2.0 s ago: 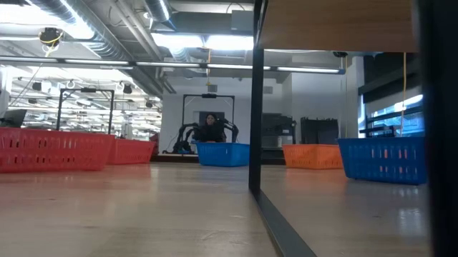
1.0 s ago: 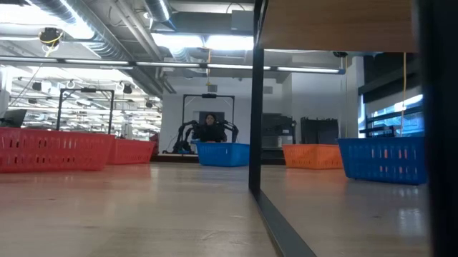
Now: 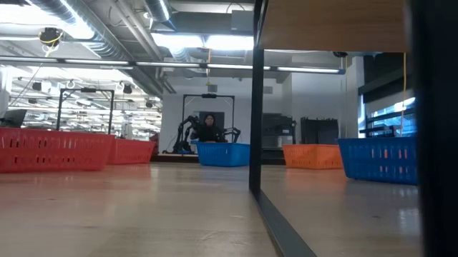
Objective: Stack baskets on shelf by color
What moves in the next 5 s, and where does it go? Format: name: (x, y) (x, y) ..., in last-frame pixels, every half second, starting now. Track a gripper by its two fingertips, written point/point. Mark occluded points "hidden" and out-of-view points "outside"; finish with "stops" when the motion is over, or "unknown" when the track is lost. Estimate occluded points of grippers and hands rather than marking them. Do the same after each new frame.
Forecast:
orange plastic basket: hidden hidden hidden hidden hidden hidden hidden (111, 23) hidden (242, 1) (244, 4)

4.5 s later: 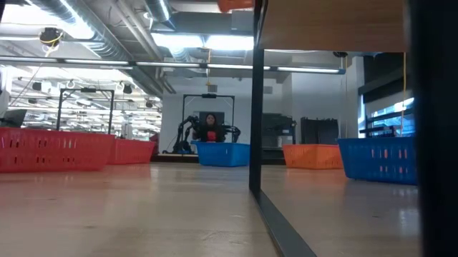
orange plastic basket: (242, 1) (244, 4) (246, 7) (244, 8) (243, 9) (237, 11) (242, 9) stops

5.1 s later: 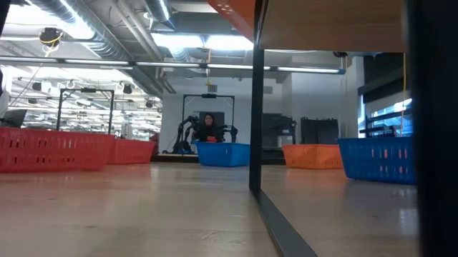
orange plastic basket: (244, 9) (242, 9) (247, 3) (251, 1) (252, 0) (253, 0) (252, 0) (252, 1) (252, 1) hidden hidden

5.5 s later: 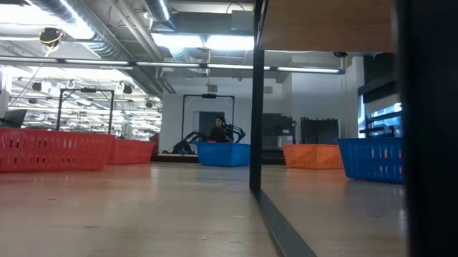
black robot gripper: outside outside outside outside outside outside (106, 69)/(109, 68) (97, 110)/(102, 109) (99, 129)/(105, 127) (99, 132)/(104, 131) (99, 141)/(104, 139)

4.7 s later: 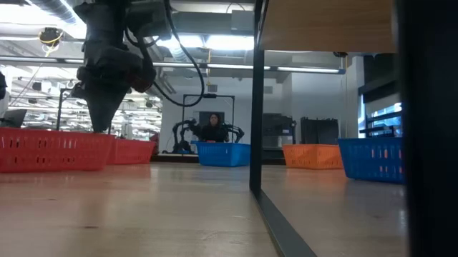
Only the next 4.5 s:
red plastic basket: (49, 150) (50, 146) (122, 99) (190, 42) (211, 30) (216, 33) (217, 30) (217, 27) (219, 26) (222, 26)
black robot gripper: (97, 133)/(103, 132) (100, 147)/(104, 144) (159, 90)/(162, 90) outside outside outside outside outside outside outside

